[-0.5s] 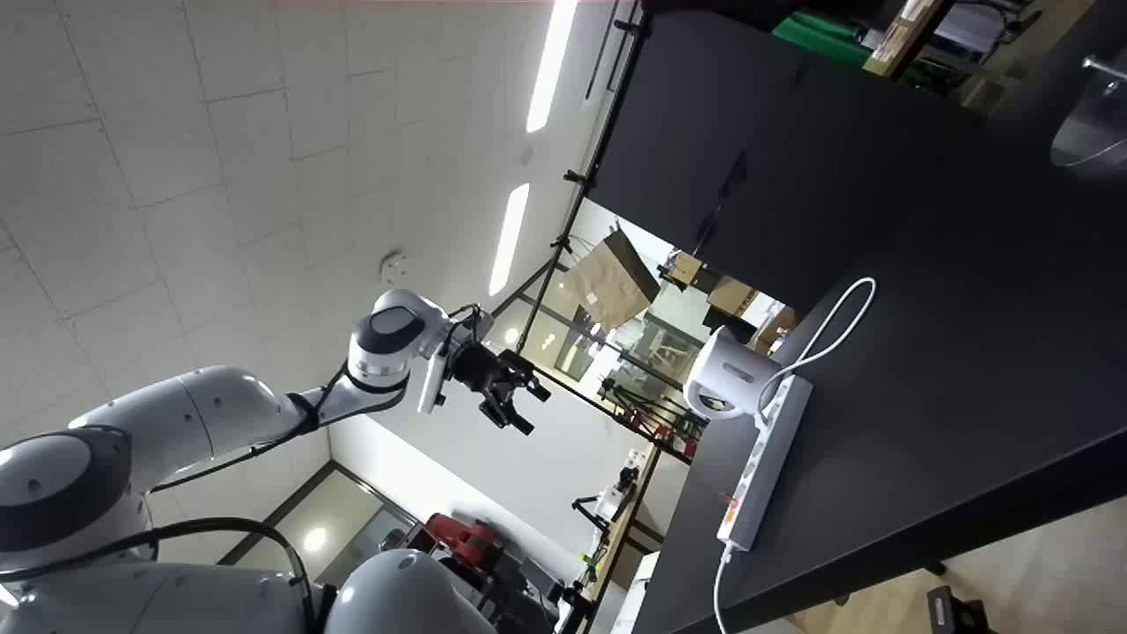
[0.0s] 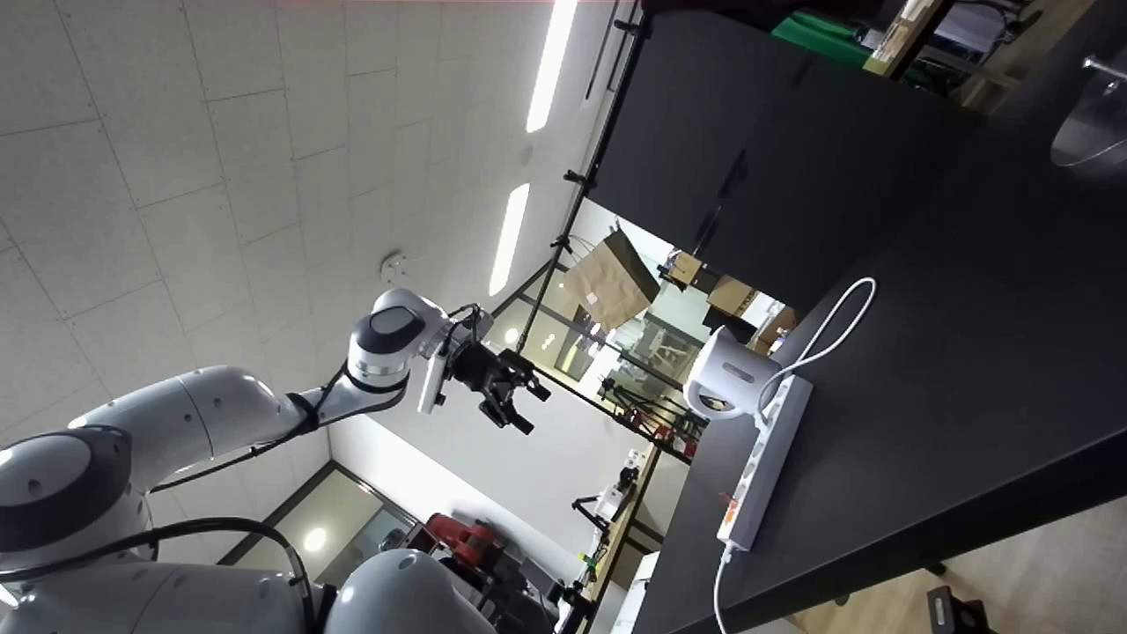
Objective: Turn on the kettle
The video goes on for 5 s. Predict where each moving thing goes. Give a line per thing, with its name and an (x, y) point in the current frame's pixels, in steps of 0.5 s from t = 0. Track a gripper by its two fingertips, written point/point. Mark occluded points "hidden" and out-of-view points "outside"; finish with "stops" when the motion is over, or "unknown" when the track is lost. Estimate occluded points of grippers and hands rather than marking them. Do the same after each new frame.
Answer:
gripper: (547, 398)/(532, 430) (555, 391)/(539, 424) (602, 350)/(588, 383) (630, 333)/(615, 365) (630, 332)/(616, 363) (635, 332)/(621, 364) (659, 348)/(654, 370) (669, 364)/(669, 367) (674, 372)/(674, 373) (680, 383)/(680, 383) (681, 386)/(681, 387)

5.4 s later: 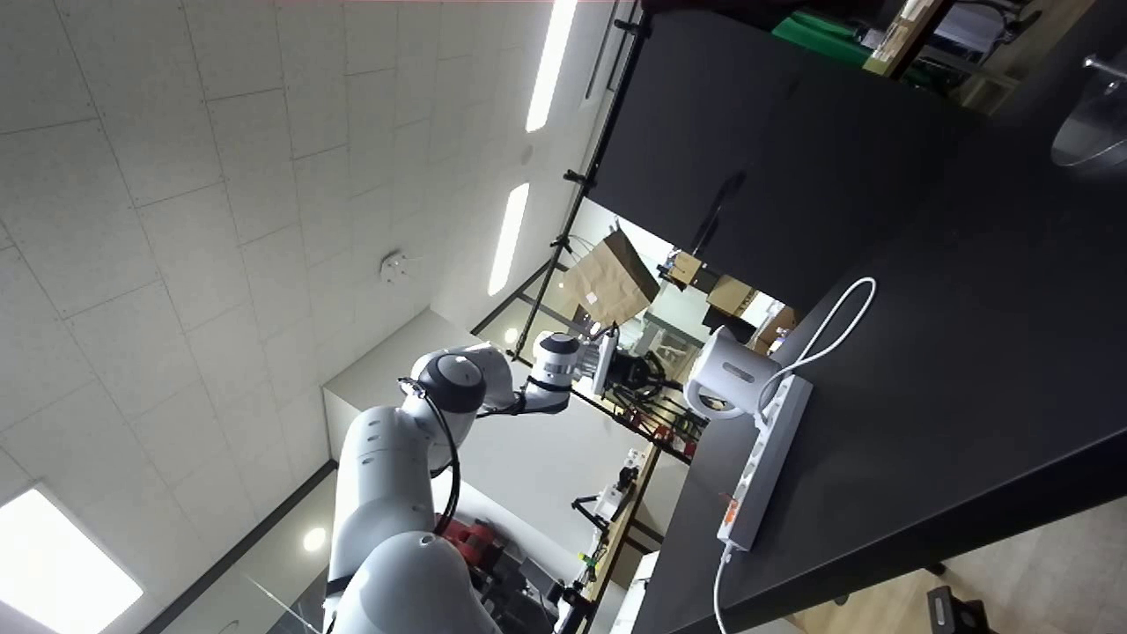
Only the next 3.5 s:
gripper: (681, 387)/(681, 388) (684, 386)/(684, 386) (686, 386)/(686, 386) (687, 382)/(687, 382) (671, 369)/(670, 369) (661, 352)/(654, 364) (661, 340)/(647, 368) (661, 337)/(645, 367)

